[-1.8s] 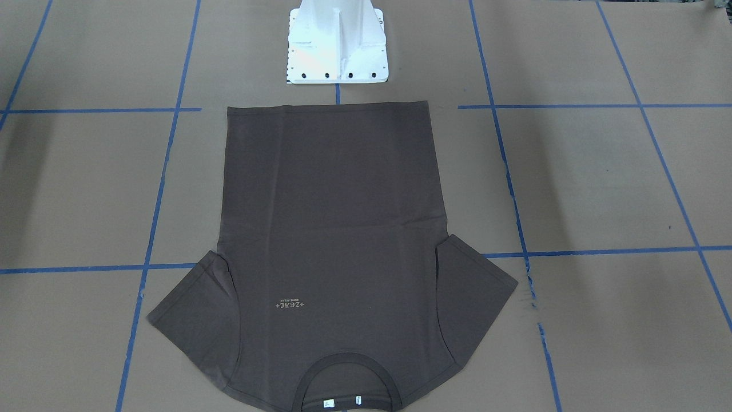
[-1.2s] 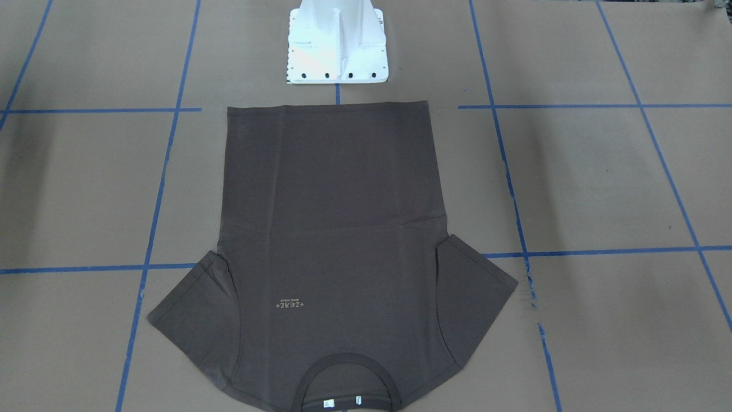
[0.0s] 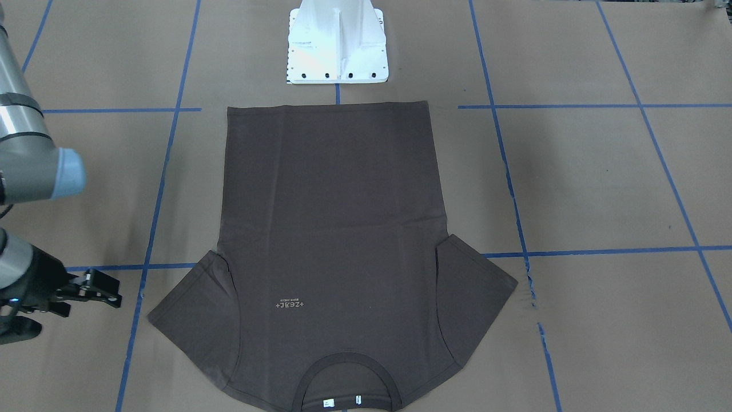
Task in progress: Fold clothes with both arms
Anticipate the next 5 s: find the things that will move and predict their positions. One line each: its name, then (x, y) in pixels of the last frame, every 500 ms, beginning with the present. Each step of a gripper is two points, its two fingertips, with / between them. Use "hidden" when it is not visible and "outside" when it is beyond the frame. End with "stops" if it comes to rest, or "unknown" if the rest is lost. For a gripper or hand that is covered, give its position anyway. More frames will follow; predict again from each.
robot's left gripper: outside outside outside outside outside outside outside outside outside (684, 262)/(637, 257) (576, 272)/(536, 275)
robot's right gripper: (118, 303)/(70, 312) (168, 313)/(122, 322) (180, 312)/(135, 319) (175, 313)/(136, 319) (166, 317)/(156, 318) (182, 319)/(181, 319) (253, 304)/(251, 304) (295, 288)/(293, 289) (309, 280)/(280, 291) (283, 268)/(238, 279) (228, 241)/(182, 248)

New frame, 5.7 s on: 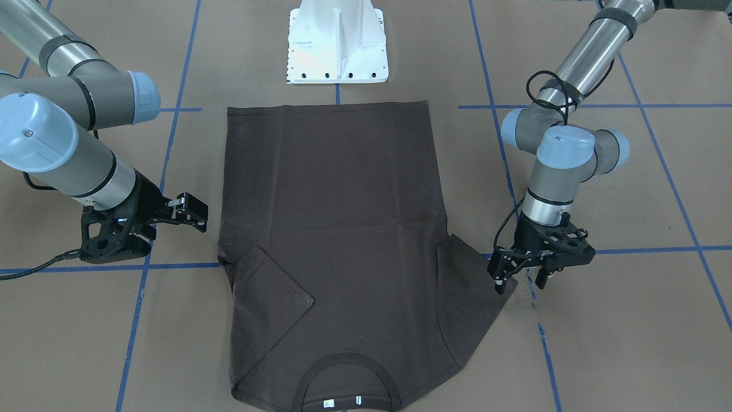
robot's left gripper: (537, 289)/(499, 293) (527, 285)/(491, 289) (528, 286)/(494, 290) (521, 290)/(500, 292) (511, 291)/(507, 292) (480, 283)/(479, 284) (412, 300)/(411, 300) (389, 304)/(386, 305) (407, 279)/(368, 281) (448, 210)/(406, 210) (476, 156)/(434, 154)
robot's right gripper: (204, 228)/(158, 236) (206, 229)/(160, 236) (209, 228)/(163, 236) (209, 228)/(163, 235) (208, 228)/(162, 236) (209, 228)/(163, 235) (208, 228)/(161, 236) (207, 230)/(161, 237) (203, 223)/(157, 230) (196, 169)/(154, 172) (239, 129)/(203, 130)

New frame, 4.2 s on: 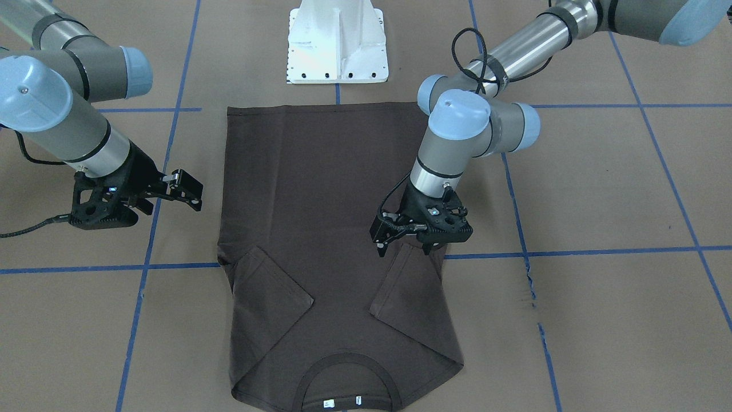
robot's left gripper: (423, 253)/(382, 255) (465, 178)/(422, 178) (477, 152)/(435, 151) (475, 150)/(433, 149) (474, 150)/(432, 148) (474, 150)/(432, 149) (460, 139)/(421, 141) (438, 111)/(406, 119) (438, 103)/(409, 113) stops
robot's right gripper: (199, 207)/(154, 211) (210, 149)/(170, 151) (250, 118)/(216, 119) (250, 114)/(216, 114) (246, 115)/(221, 115) (234, 116)/(233, 116) (239, 109)/(238, 109) stops

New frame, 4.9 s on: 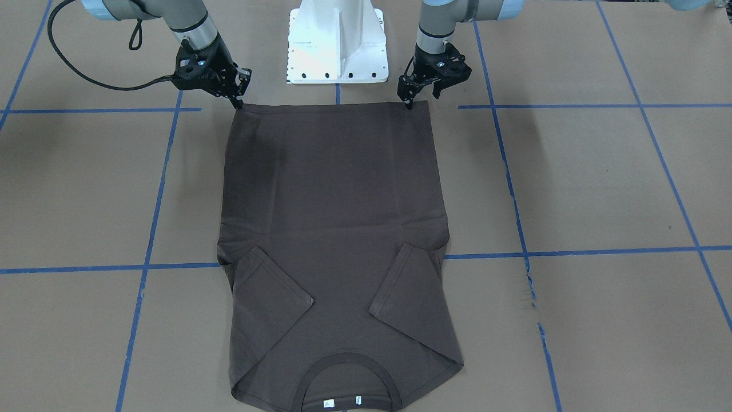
dark brown T-shirt: (337, 256) (338, 255) (339, 254) (339, 244) (338, 214) (336, 189) (338, 209) (339, 229) (341, 244) (343, 252) (345, 256)
robot's left gripper: (434, 99)/(408, 109) (433, 102)/(411, 110) (423, 107)/(420, 108) (418, 102)/(417, 102) (414, 66)/(413, 67) (415, 34)/(414, 34) (423, 64)/(422, 64) (442, 132)/(441, 132) (460, 199)/(459, 200) (479, 259)/(478, 259) (485, 276)/(484, 276)
robot's right gripper: (241, 108)/(240, 108) (240, 108)/(239, 108) (239, 109)/(238, 109) (236, 104)/(235, 104) (227, 73)/(226, 73) (225, 55)/(224, 55) (227, 98)/(226, 98) (214, 170)/(213, 171) (220, 232)/(219, 232) (222, 285)/(221, 285) (224, 315)/(223, 315)

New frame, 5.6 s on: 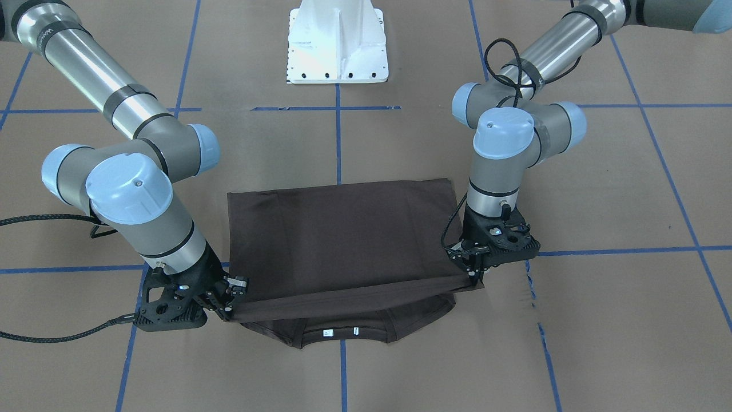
dark brown T-shirt: (347, 259) (347, 259) (347, 259) (347, 259) (347, 259) (341, 254) (332, 245) (294, 194) (271, 164) stops
robot's left gripper: (476, 282)/(474, 283) (488, 279)/(457, 283) (493, 245)/(448, 250) (492, 224)/(446, 228) (492, 223)/(446, 228) (493, 223)/(447, 228) (492, 222)/(446, 227) (487, 218)/(441, 223) (469, 198)/(426, 203) (409, 139)/(377, 150) (391, 138)/(367, 151)
robot's right gripper: (229, 315)/(228, 315) (243, 297)/(221, 299) (243, 237)/(202, 242) (245, 213)/(207, 218) (252, 203)/(217, 208) (244, 198)/(233, 200) (230, 174)/(229, 175) (213, 91)/(213, 92) (230, 58)/(213, 67) (235, 84)/(200, 102) (241, 100)/(205, 119)

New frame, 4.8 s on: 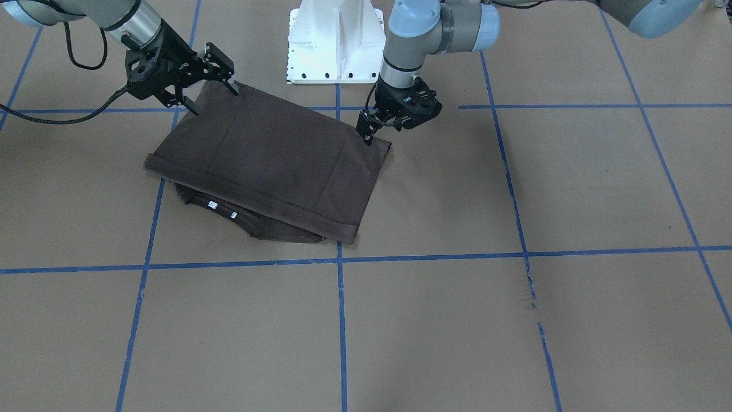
dark brown T-shirt: (271, 164) (271, 164) (279, 168) (299, 181) (320, 199) (341, 233) (344, 241) (347, 247) stops
robot's left gripper: (396, 132)/(368, 145) (389, 143)/(370, 154) (382, 150)/(381, 151) (395, 165)/(395, 165) (431, 230)/(431, 230) (422, 318)/(422, 318) (426, 338)/(405, 344) (443, 325)/(399, 334) (465, 257)/(419, 263) (468, 225)/(422, 231) (469, 223)/(424, 230)
robot's right gripper: (237, 94)/(201, 113) (242, 102)/(206, 120) (242, 101)/(206, 120) (241, 102)/(205, 121) (239, 104)/(203, 122) (244, 116)/(207, 134) (248, 128)/(210, 144) (268, 143)/(227, 153) (301, 161)/(261, 169) (305, 165)/(267, 170) (300, 161)/(263, 164)

